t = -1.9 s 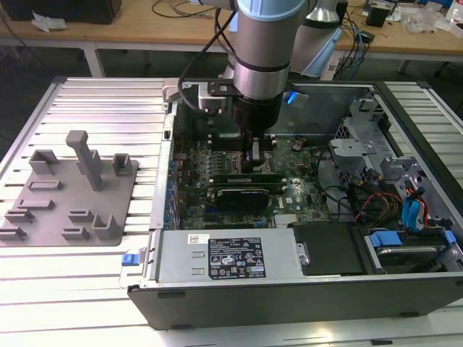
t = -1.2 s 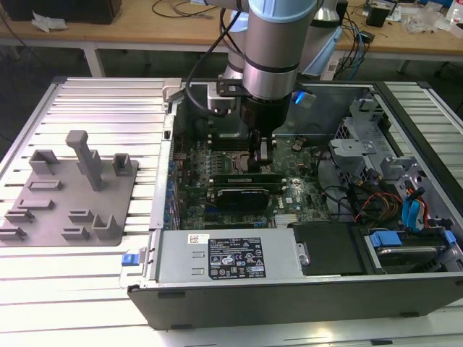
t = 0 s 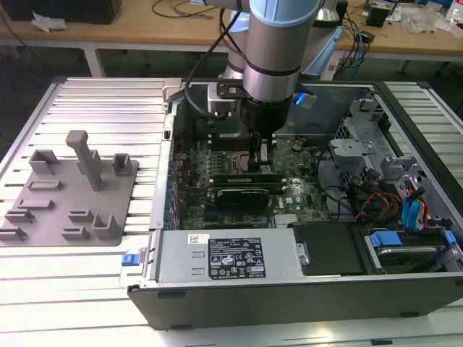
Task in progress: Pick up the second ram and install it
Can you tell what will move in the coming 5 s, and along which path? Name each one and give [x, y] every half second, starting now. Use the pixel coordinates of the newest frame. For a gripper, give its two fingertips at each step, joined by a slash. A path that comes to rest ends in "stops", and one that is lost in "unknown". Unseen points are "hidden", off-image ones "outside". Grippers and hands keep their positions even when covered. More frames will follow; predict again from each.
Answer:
gripper: [251, 178]/[251, 178] [251, 178]/[251, 178] [251, 178]/[251, 178] [251, 178]/[251, 178] [251, 178]/[251, 178] [255, 178]/[255, 178] [264, 178]/[264, 178] [275, 178]/[275, 178] [274, 181]/[274, 181] stops

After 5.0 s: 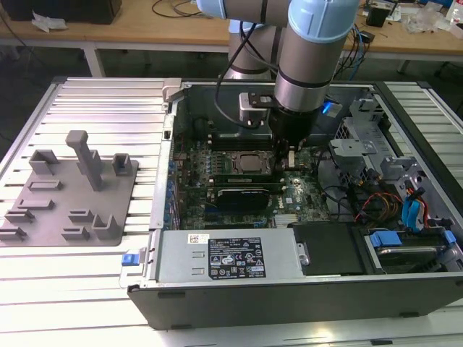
gripper: [274, 183]/[274, 183] [275, 178]/[275, 178] [275, 178]/[275, 178] [268, 178]/[268, 178] [257, 178]/[257, 178] [244, 179]/[244, 179] [235, 179]/[235, 179] [232, 180]/[232, 180] stops

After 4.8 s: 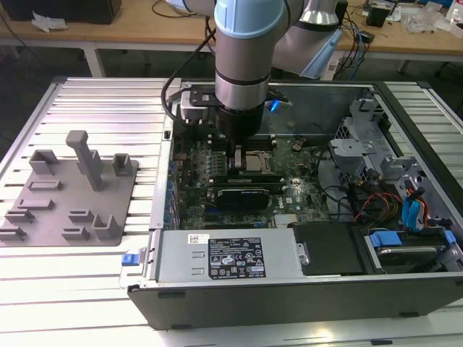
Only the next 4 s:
gripper: [231, 183]/[231, 183] [231, 182]/[231, 182] [231, 184]/[231, 184] [231, 185]/[231, 185] [231, 183]/[231, 183] [232, 178]/[232, 178] [244, 178]/[244, 178] [252, 176]/[252, 176] [252, 176]/[252, 176]

